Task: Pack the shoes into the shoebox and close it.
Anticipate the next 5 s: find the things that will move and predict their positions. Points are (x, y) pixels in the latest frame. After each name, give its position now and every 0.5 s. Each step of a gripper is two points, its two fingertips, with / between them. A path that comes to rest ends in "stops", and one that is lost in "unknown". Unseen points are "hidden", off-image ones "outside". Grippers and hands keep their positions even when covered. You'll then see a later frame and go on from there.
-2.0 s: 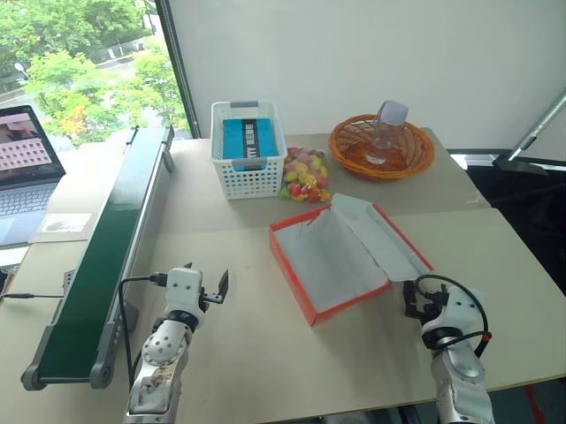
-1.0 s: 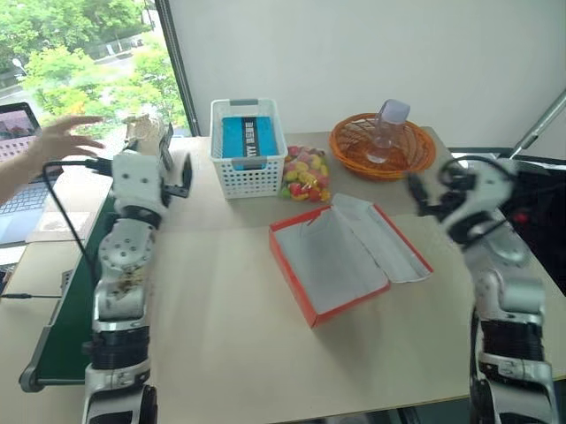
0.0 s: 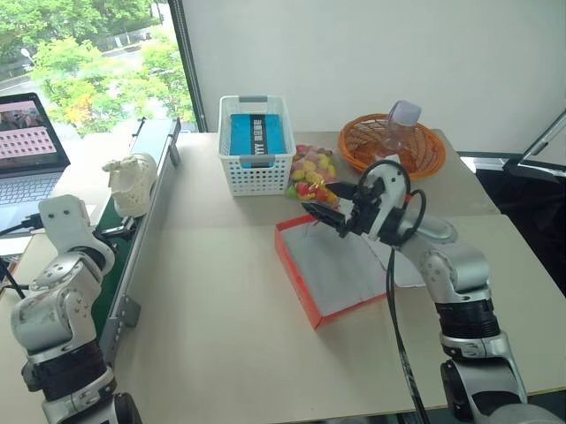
cream clog shoe: (133, 185) (121, 210) (176, 194) (273, 162) (337, 143) (359, 141) (360, 199) (362, 236) (363, 254) (359, 257) (356, 261)
red shoebox with hinged lid: (347, 258) (347, 258) (347, 258) (347, 258) (347, 258) (347, 258) (357, 257) (360, 256) stops
left gripper: (93, 211)/(134, 218) (103, 222)/(136, 228) (162, 208)/(189, 213) (252, 181)/(279, 189) (310, 164)/(338, 176) (285, 170)/(316, 192) (276, 198)/(305, 221) (274, 208)/(304, 229) (275, 209)/(306, 230) (277, 211)/(308, 231) (268, 210)/(299, 228)
right gripper: (302, 204)/(325, 185) (305, 206)/(329, 185) (316, 181)/(338, 171) (331, 142)/(348, 147) (346, 124)/(357, 134) (368, 121)/(379, 128) (358, 178)/(368, 175) (349, 217)/(360, 210) (348, 231)/(359, 215) (342, 226)/(354, 195) (332, 207)/(350, 169)

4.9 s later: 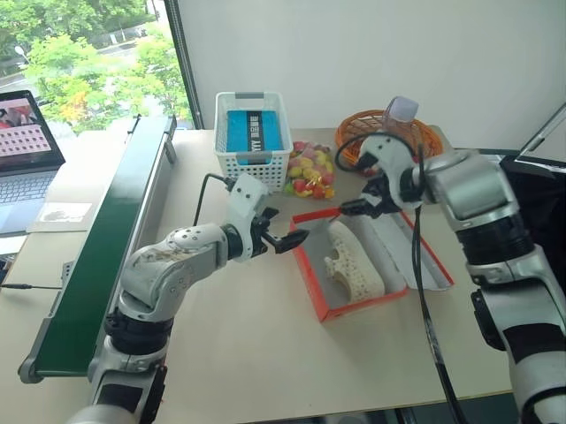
cream clog shoe: hidden (96, 88) (101, 125) (106, 162) (108, 201) (107, 221) (177, 184) (247, 148) (312, 120) (319, 131) (328, 150)
left gripper: (279, 211)/(309, 231) (227, 205)/(261, 216) (172, 199)/(207, 206) (117, 193)/(153, 196) (85, 195)/(119, 196) (104, 204)/(120, 205) (174, 167)/(190, 170) (245, 131)/(259, 134) (308, 102)/(322, 108) (318, 109)/(335, 117) (311, 114)/(338, 130)
right gripper: (339, 208)/(356, 165) (303, 203)/(325, 186) (290, 213)/(309, 194) (276, 223)/(294, 201) (266, 230)/(283, 207) (270, 230)/(287, 207) (284, 182)/(300, 177) (299, 134)/(313, 148) (312, 94)/(327, 123) (322, 92)/(334, 114) (330, 114)/(340, 121)

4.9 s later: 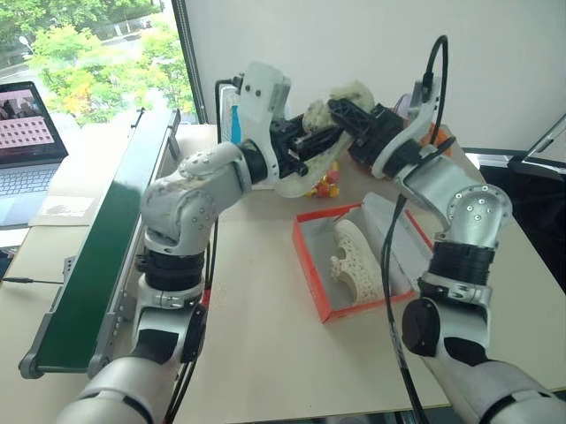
cream clog shoe: (356, 261) (356, 261) (361, 262) (366, 264) stops
cream clog shoe: (323, 140) (350, 188) (348, 218) (345, 248) (340, 268) (333, 270) stops
left gripper: (317, 113)/(343, 129) (289, 117)/(318, 135) (285, 122)/(314, 141) (280, 127)/(310, 147) (279, 132)/(309, 151) (284, 135)/(314, 153) (291, 140)/(321, 160) (296, 158)/(320, 183) (304, 186)/(319, 216) (301, 204)/(307, 236) (252, 207)/(263, 238)
right gripper: (328, 102)/(338, 112) (338, 160)/(348, 155) (332, 193)/(342, 188) (326, 226)/(335, 220) (317, 249)/(327, 242) (305, 254)/(316, 245) (302, 243)/(313, 236) (339, 218)/(349, 213) (394, 259)/(405, 258) (421, 343)/(431, 342) (427, 296)/(435, 296)

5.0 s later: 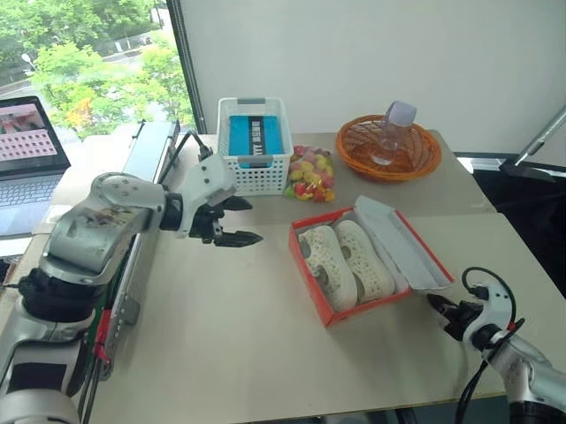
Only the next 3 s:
red shoebox with hinged lid: (367, 261) (380, 254) (370, 258) (359, 261) (353, 263) stops
left gripper: (252, 207)/(263, 238) (241, 206)/(253, 238) (245, 206)/(256, 239) (249, 207)/(259, 240) (251, 209)/(261, 242) (266, 220)/(276, 252) (273, 228)/(290, 254)
right gripper: (427, 296)/(435, 296) (460, 268)/(468, 265) (407, 254)/(416, 251) (355, 240)/(364, 237) (320, 241)/(328, 238) (350, 234)/(365, 219) (422, 236)/(453, 226)

